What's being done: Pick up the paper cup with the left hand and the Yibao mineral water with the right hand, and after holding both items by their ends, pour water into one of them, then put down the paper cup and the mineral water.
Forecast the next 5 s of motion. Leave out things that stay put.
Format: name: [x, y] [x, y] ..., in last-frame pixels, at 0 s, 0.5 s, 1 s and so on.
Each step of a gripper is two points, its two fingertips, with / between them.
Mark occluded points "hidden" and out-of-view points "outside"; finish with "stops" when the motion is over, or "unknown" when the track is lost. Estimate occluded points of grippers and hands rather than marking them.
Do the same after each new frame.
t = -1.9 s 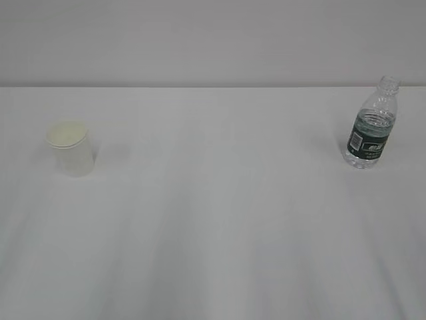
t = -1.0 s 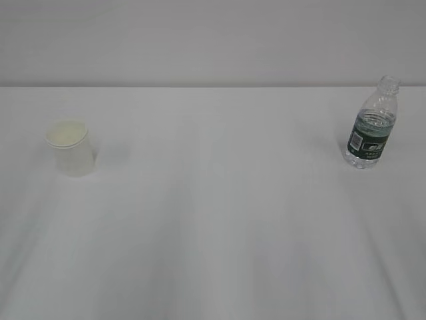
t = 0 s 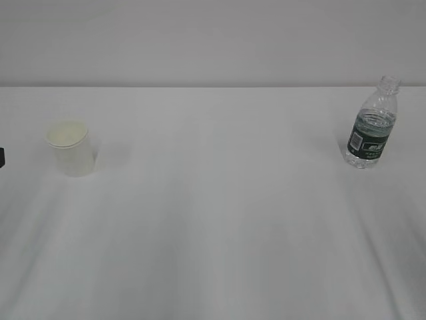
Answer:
robot's left gripper: outside outside/[4, 152] outside/[3, 150] outside/[2, 143] outside/[10, 151] outside/[21, 153] outside/[18, 158] outside/[13, 164] outside outside/[20, 213] outside/[34, 230]
robot's right gripper: outside [416, 148]/outside [388, 151]/outside [387, 143]/outside [380, 145]/[420, 135] [379, 145]/[418, 135] [362, 163]/[398, 155] [383, 180]/[421, 178] stops

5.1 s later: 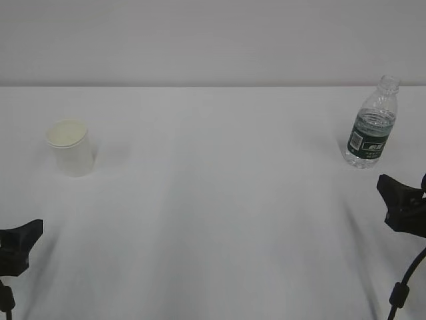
robot's left gripper: outside/[36, 225] [2, 203]/[41, 208] [2, 203]/[41, 209] [2, 203]/[41, 208] [4, 196]/[43, 201] stops
robot's right gripper: [384, 183]/[422, 181] [382, 180]/[421, 179] [369, 179]/[407, 177] [369, 168]/[408, 165] [362, 167]/[400, 164] [355, 161]/[392, 159] [353, 159]/[389, 157] [351, 157]/[387, 155] [356, 141]/[392, 139] [354, 147]/[390, 145] [350, 144]/[385, 143]

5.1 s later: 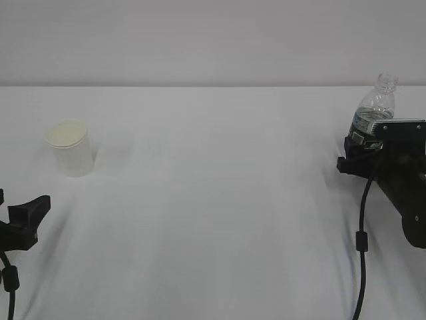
clear water bottle with green label: [370, 123] [370, 123] [370, 123] [370, 123] [370, 123] [370, 123] [377, 121] [376, 120] [375, 118] [372, 117] [367, 109]
robot's right gripper: [349, 144]/[384, 143] [351, 141]/[386, 140] [349, 137]/[383, 136] [346, 134]/[379, 133] [342, 139]/[375, 138] [345, 134]/[377, 134] [351, 131]/[383, 131] [350, 132]/[380, 133] [351, 132]/[377, 132] [347, 132]/[372, 131] [342, 127]/[367, 124]

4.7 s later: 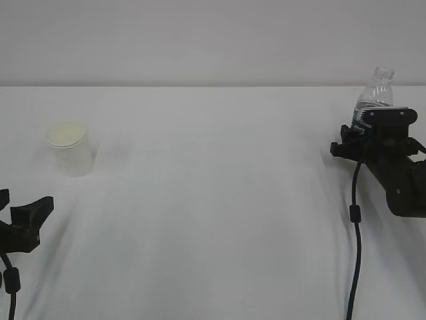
clear water bottle with green label: [371, 116] [366, 103] [368, 83] [378, 78] [391, 86] [404, 94] [417, 104] [419, 108] [417, 109] [414, 110] [412, 111]
robot's left gripper: [10, 197]/[46, 202] [10, 197]/[46, 202] [10, 197]/[46, 202] [11, 197]/[46, 202] [11, 197]/[46, 202] [11, 197]/[46, 202] [11, 197]/[46, 202] [11, 197]/[46, 202] [22, 189]/[59, 194] [28, 185]/[64, 189] [38, 182]/[73, 186]
robot's right gripper: [345, 131]/[371, 130] [342, 120]/[366, 117] [344, 103]/[369, 100] [350, 101]/[376, 97] [360, 109]/[388, 105] [371, 119]/[401, 115] [383, 131]/[414, 128] [381, 135]/[413, 132] [377, 136]/[408, 132] [374, 137]/[405, 132] [371, 138]/[401, 132]

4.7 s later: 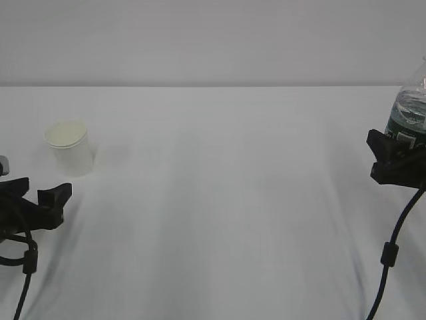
clear water bottle with green label: [413, 111] [411, 111] [410, 112] [409, 113] [405, 114] [404, 115] [402, 115] [400, 116] stops
robot's left gripper: [30, 184]/[66, 188] [42, 181]/[76, 184] [52, 174]/[84, 177] [52, 177]/[84, 178] [56, 166]/[88, 167] [57, 165]/[89, 165] [57, 158]/[89, 158] [62, 159]/[93, 158] [65, 152]/[95, 151] [61, 155]/[90, 154] [63, 155]/[88, 154]
robot's right gripper: [374, 137]/[404, 132] [371, 138]/[401, 132] [371, 138]/[401, 132] [370, 138]/[400, 132] [366, 139]/[396, 133] [364, 140]/[394, 133] [363, 140]/[392, 134] [361, 141]/[390, 134] stops

